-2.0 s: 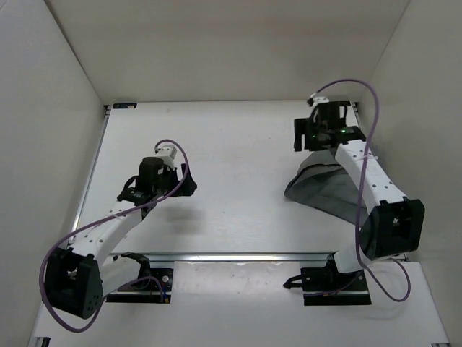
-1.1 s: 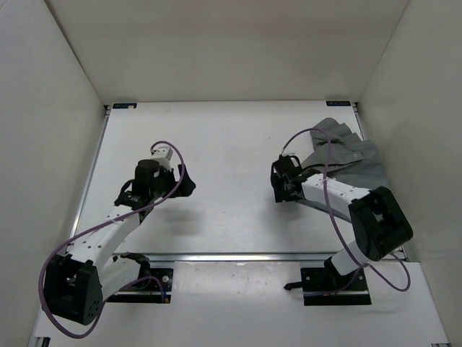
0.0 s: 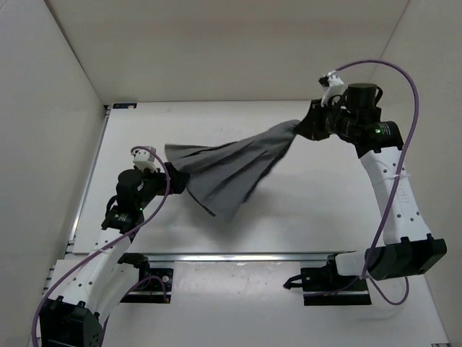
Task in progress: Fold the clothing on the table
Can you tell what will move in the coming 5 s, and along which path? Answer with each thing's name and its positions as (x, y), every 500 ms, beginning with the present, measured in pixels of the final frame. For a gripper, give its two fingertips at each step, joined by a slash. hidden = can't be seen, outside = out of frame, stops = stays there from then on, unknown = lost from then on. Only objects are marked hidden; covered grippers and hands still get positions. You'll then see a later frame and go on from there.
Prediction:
grey pleated skirt: (227, 168) (259, 184) (241, 188) (251, 182) (249, 198) (251, 203) (252, 204) (252, 205) (251, 206) (245, 211) (243, 213)
robot's left gripper: (168, 172)/(189, 172) (174, 174)/(189, 173) (174, 174)/(190, 173) (174, 174)/(190, 173) (172, 170)/(188, 169) (185, 165)/(204, 164) (225, 144)/(243, 145) (236, 160)/(250, 162) (235, 167)/(235, 167) (196, 181)/(203, 181) (206, 162)/(221, 162)
robot's right gripper: (294, 132)/(294, 132) (289, 170)/(289, 170) (272, 153)/(272, 153) (244, 128)/(244, 128) (295, 145)/(295, 145) (299, 172)/(299, 172) (312, 183)/(312, 183) (311, 183)/(311, 183) (310, 183)/(310, 183) (301, 183)/(301, 183) (300, 190)/(300, 190)

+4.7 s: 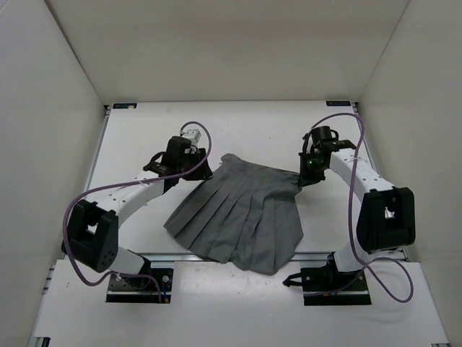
grey pleated skirt: (242, 213) (243, 213) (244, 213) (244, 213) (240, 197) (237, 167) (245, 157) (241, 172) (236, 186) (224, 191) (224, 191)
robot's left gripper: (200, 173)/(212, 172) (212, 156)/(226, 156) (222, 153)/(236, 153) (235, 157)/(235, 157) (222, 151)/(222, 151) (203, 108)/(203, 108) (187, 108)/(187, 108) (190, 127)/(190, 127) (192, 131)/(192, 131) stops
robot's right gripper: (299, 185)/(299, 185) (303, 188)/(303, 188) (303, 182)/(303, 182) (303, 182)/(303, 182) (298, 177)/(298, 177) (293, 134)/(293, 134) (302, 127)/(303, 127) (291, 138)/(291, 138) (288, 145)/(289, 145) (271, 159)/(281, 157) (280, 168)/(293, 164)

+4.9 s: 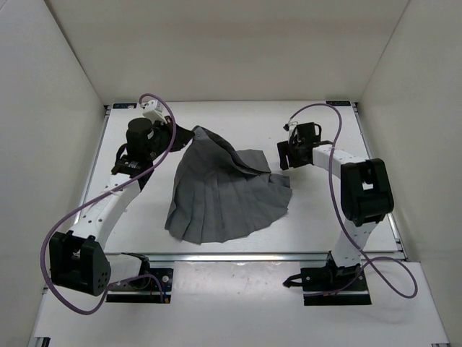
grey pleated skirt: (224, 191) (224, 191) (224, 191) (224, 191) (224, 191) (223, 191) (222, 191) (225, 173) (233, 137) (236, 169) (235, 192)
robot's left gripper: (195, 131)/(195, 131) (195, 131)/(195, 131) (194, 131)/(194, 131) (194, 133)/(194, 133) (194, 134)/(194, 134) (194, 134)/(194, 134) (194, 134)/(194, 134) (180, 100)/(180, 100) (184, 120)/(184, 120) (183, 178)/(183, 178) (178, 180)/(178, 180)
robot's right gripper: (281, 167)/(293, 163) (269, 168)/(281, 163) (270, 161)/(275, 160) (261, 167)/(266, 169) (265, 168)/(270, 171) (263, 171)/(264, 171) (261, 169)/(263, 169) (272, 117)/(272, 117) (289, 130)/(289, 130) (286, 193)/(286, 193) (277, 179)/(277, 179)

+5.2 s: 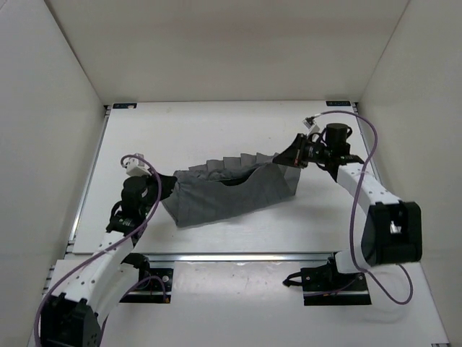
grey pleated skirt: (232, 189) (230, 177) (230, 173) (230, 173) (229, 176) (230, 181) (230, 180) (231, 181) (233, 184) stops
robot's left gripper: (176, 176)/(176, 176) (176, 166)/(176, 166) (177, 169)/(177, 169) (177, 168)/(177, 168) (178, 166)/(178, 166) (182, 164)/(182, 164) (184, 164)/(184, 164) (185, 165)/(185, 165) (184, 165)/(184, 165) (185, 165)/(185, 165) (183, 157)/(183, 157)
robot's right gripper: (273, 161)/(273, 161) (265, 142)/(265, 142) (271, 143)/(274, 144) (268, 152)/(271, 153) (269, 167)/(269, 167) (272, 176)/(276, 177) (270, 165)/(274, 166) (273, 181)/(273, 181) (272, 161)/(277, 162) (267, 168)/(269, 168) (273, 170)/(273, 170)

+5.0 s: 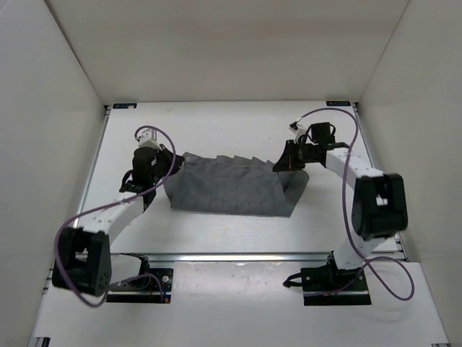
grey pleated skirt: (235, 187) (235, 178) (237, 174) (240, 170) (243, 167) (243, 167) (243, 167) (243, 167) (239, 168) (231, 170) (223, 171)
robot's left gripper: (183, 157)/(183, 157) (178, 156)/(178, 156) (183, 154)/(183, 154) (189, 149)/(189, 149) (186, 145)/(194, 141) (182, 158)/(188, 155) (179, 177)/(185, 175) (178, 178)/(183, 176) (183, 176)/(184, 176) stops
robot's right gripper: (273, 170)/(273, 170) (287, 172)/(287, 172) (284, 151)/(284, 151) (278, 141)/(278, 141) (279, 134)/(284, 134) (306, 152)/(313, 155) (303, 163)/(310, 167) (301, 161)/(301, 161) (296, 157)/(296, 157) (251, 139)/(251, 139) (202, 165)/(202, 165)

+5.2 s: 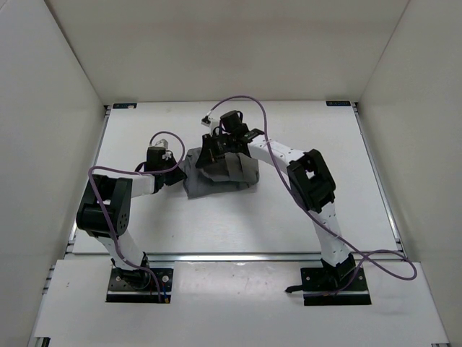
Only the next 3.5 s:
grey pleated skirt: (220, 172) (218, 172) (222, 170) (250, 160) (270, 158) (256, 161) stops
robot's left gripper: (185, 176)/(185, 176) (186, 177)/(186, 177) (186, 178)/(187, 177) (190, 174)/(193, 172) (192, 160)/(195, 159) (188, 164)/(191, 162) (183, 165)/(200, 159) (184, 186)/(204, 185)
robot's right gripper: (196, 168)/(196, 168) (185, 175)/(185, 175) (192, 180)/(192, 180) (237, 172)/(237, 172) (238, 165)/(238, 165) (225, 161)/(227, 161) (234, 136)/(250, 130) (288, 162)/(311, 158)

